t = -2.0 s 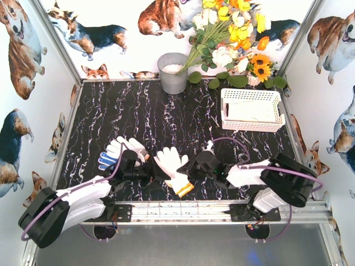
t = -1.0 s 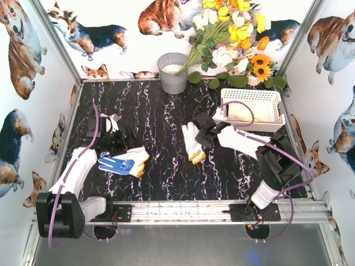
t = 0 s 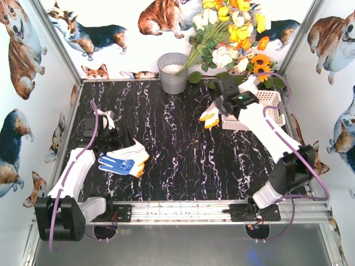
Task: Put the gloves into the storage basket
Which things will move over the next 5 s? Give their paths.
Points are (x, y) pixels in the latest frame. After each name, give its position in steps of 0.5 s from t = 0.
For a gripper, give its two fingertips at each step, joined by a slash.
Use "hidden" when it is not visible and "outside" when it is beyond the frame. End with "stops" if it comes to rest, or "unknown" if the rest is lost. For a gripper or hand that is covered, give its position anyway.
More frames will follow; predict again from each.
white glove with orange cuff: (214, 110) (232, 107) (246, 104) (248, 106) (248, 107) (246, 108) (245, 110) stops
white glove with orange cuff: (214, 115) (234, 111) (247, 108) (249, 109) (248, 110) (247, 111) (246, 111) stops
robot's right gripper: (221, 105)/(221, 106) (242, 98)/(242, 99) (259, 94)/(259, 95) (261, 99)/(261, 100) (257, 95)/(257, 96) (252, 98)/(252, 99) (249, 100)/(249, 105) (244, 105)/(245, 112) (241, 109)/(241, 109) (238, 107)/(238, 108) (236, 107)/(234, 113)

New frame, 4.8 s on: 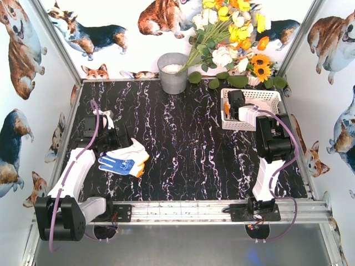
white glove with blue dotted palm: (127, 151) (127, 151) (127, 151) (127, 151) (127, 151) (127, 151) (127, 151) (128, 151) (132, 148) (142, 142) (159, 143)
robot's left gripper: (116, 146)/(132, 142) (116, 146)/(132, 142) (116, 146)/(133, 142) (115, 145)/(132, 141) (115, 146)/(132, 142) (115, 149)/(131, 143) (129, 166)/(137, 157) (135, 157)/(138, 153) (138, 155)/(139, 155) (145, 135)/(145, 135) (163, 141)/(163, 141)
robot's right gripper: (236, 110)/(236, 111) (238, 100)/(237, 112) (244, 99)/(249, 108) (250, 102)/(256, 105) (253, 110)/(256, 111) (248, 108)/(256, 111) (230, 113)/(239, 116) (212, 139)/(220, 141) (212, 144)/(220, 146) (193, 141)/(200, 145) (177, 144)/(181, 149)

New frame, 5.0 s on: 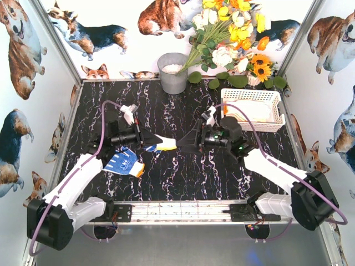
white glove with blue dotted palm: (159, 143) (165, 139) (174, 133) (184, 143) (186, 161) stops
white glove with blue dotted palm: (121, 163) (121, 163) (121, 163) (121, 163) (121, 163) (121, 163) (121, 163) (125, 162) (131, 158) (155, 156) (162, 145)
robot's left gripper: (163, 141)/(163, 141) (168, 137)/(168, 137) (173, 122)/(173, 122) (181, 138)/(181, 138) (177, 175)/(181, 174) (148, 161)/(164, 157) (119, 177)/(130, 166) (124, 171)/(126, 168) (131, 163)/(131, 163) (155, 154)/(155, 154) (160, 141)/(160, 141)
robot's right gripper: (177, 144)/(181, 149) (174, 146)/(174, 146) (176, 129)/(177, 129) (184, 146)/(185, 146) (188, 181)/(191, 183) (193, 167)/(201, 170) (188, 170)/(193, 172) (188, 170)/(193, 172) (187, 167)/(193, 169) (172, 165)/(178, 169) (163, 157)/(167, 161)

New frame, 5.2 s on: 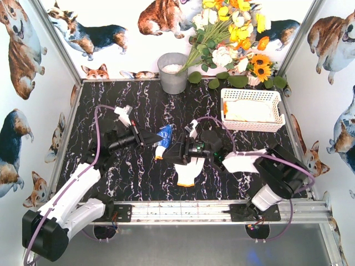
white glove with blue dotted palm: (164, 141) (167, 137) (173, 136) (174, 136) (176, 140) (184, 145) (192, 144) (192, 155) (190, 158) stops
robot's left gripper: (162, 138)/(162, 138) (165, 133)/(165, 133) (171, 132)/(171, 132) (171, 129)/(171, 129) (170, 133)/(170, 133) (181, 136)/(181, 136) (188, 141)/(188, 141) (184, 151)/(186, 151) (173, 166)/(181, 164) (180, 169)/(185, 166) (185, 165)/(185, 165)
robot's right gripper: (163, 156)/(166, 160) (166, 152)/(169, 153) (168, 150)/(170, 150) (173, 148)/(174, 147) (180, 150)/(180, 150) (194, 150)/(194, 150) (198, 152)/(198, 152) (197, 163)/(197, 163) (192, 173)/(192, 173) (189, 168)/(189, 168) (190, 167)/(190, 167)

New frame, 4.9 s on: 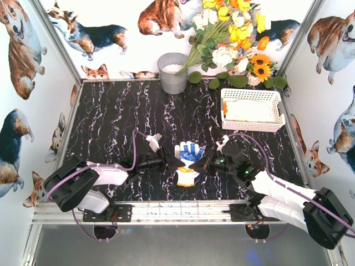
white glove with blue dotted palm: (189, 156) (189, 151) (192, 133) (192, 128) (189, 138) (186, 145) (185, 151) (185, 156) (186, 159) stops
robot's left gripper: (185, 166)/(185, 165) (187, 150)/(187, 150) (188, 118)/(188, 118) (183, 130)/(183, 130) (184, 147)/(184, 147) (180, 155)/(180, 155) (181, 166)/(181, 166) (180, 174)/(180, 174) (182, 177)/(182, 177) (182, 179)/(182, 179) (172, 179)/(180, 177)
robot's right gripper: (190, 167)/(190, 167) (193, 153)/(193, 153) (191, 122)/(191, 122) (190, 131)/(190, 131) (187, 148)/(187, 148) (186, 154)/(186, 154) (187, 163)/(187, 163) (186, 170)/(186, 170) (188, 174)/(188, 174) (189, 178)/(190, 178) (188, 174)/(196, 176)

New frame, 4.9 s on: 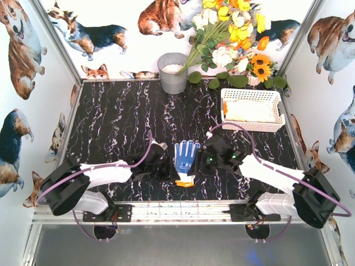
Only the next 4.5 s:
robot's left gripper: (174, 180)/(180, 179) (175, 179)/(180, 178) (178, 179)/(179, 178) (176, 180)/(179, 179) (179, 180)/(184, 175) (179, 179)/(186, 172) (182, 175)/(188, 168) (181, 170)/(183, 167) (181, 169)/(181, 169) (180, 169)/(180, 169)
robot's right gripper: (189, 174)/(195, 176) (190, 179)/(199, 182) (186, 177)/(194, 181) (188, 180)/(188, 180) (185, 178)/(186, 178) (184, 173)/(184, 173) (183, 172)/(183, 172) (183, 171)/(183, 171) (184, 170)/(185, 171) (188, 160)/(192, 169)

